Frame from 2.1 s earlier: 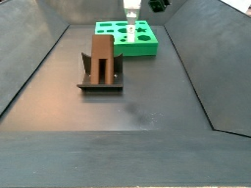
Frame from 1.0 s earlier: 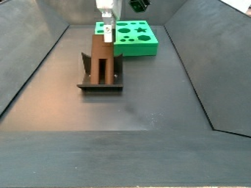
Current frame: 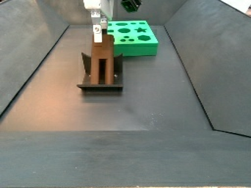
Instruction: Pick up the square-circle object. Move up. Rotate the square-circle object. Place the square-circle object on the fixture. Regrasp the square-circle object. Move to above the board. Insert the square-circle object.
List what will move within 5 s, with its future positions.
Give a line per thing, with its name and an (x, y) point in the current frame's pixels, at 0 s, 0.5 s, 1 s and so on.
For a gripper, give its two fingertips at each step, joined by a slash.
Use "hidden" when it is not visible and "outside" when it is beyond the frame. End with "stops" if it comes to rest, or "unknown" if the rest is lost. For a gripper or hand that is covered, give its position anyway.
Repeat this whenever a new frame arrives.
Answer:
brown two-pronged square-circle object: (102, 59) (102, 59) (102, 59) (102, 59) (102, 59) (102, 58) (102, 56) (101, 55) (120, 39) (136, 26) (146, 22)
gripper: (104, 42)/(99, 42) (104, 42)/(99, 42) (104, 42)/(99, 42) (104, 42)/(99, 42) (104, 42)/(99, 42) (104, 42)/(99, 42) (104, 42)/(99, 42) (102, 42)/(99, 42) (112, 32)/(111, 31) (139, 10)/(140, 6) outside

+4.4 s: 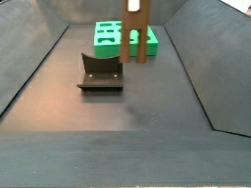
brown two-pronged square-circle object: (135, 27) (144, 23) (153, 18) (163, 14) (163, 14) (162, 15) (163, 18) (163, 25) (159, 44) (157, 53) (158, 54)
gripper: (132, 15)/(133, 12) (161, 0)/outside outside outside outside outside outside (155, 12)/(170, 12) (152, 36)/(166, 36) (144, 45)/(169, 44) (143, 29)/(175, 29)

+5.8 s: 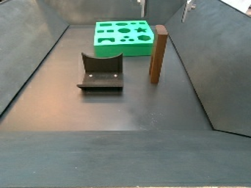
brown two-pronged square-circle object: (158, 54) (158, 54) (158, 54) (158, 54) (158, 54) (158, 54) (158, 42) (158, 21) (158, 0) (158, 0) (155, 0)
gripper: (145, 16)/(180, 21) (148, 15)/(178, 23) (152, 14)/(174, 25) (157, 13)/(168, 26) (158, 21)/(165, 34) (156, 40)/(161, 54) (156, 33)/(158, 39) (156, 6)/(158, 10) outside outside outside

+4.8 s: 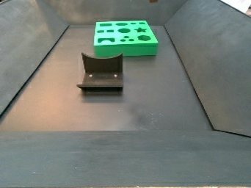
brown two-pronged square-circle object: (155, 0) hidden hidden hidden hidden (141, 0) (141, 0) (140, 2) stops

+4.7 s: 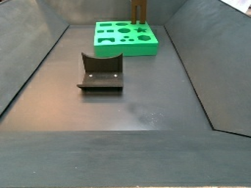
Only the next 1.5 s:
brown two-pronged square-circle object: (139, 3) (139, 3) (142, 4) (143, 7)
gripper: outside outside outside (138, 2)/(147, 1)

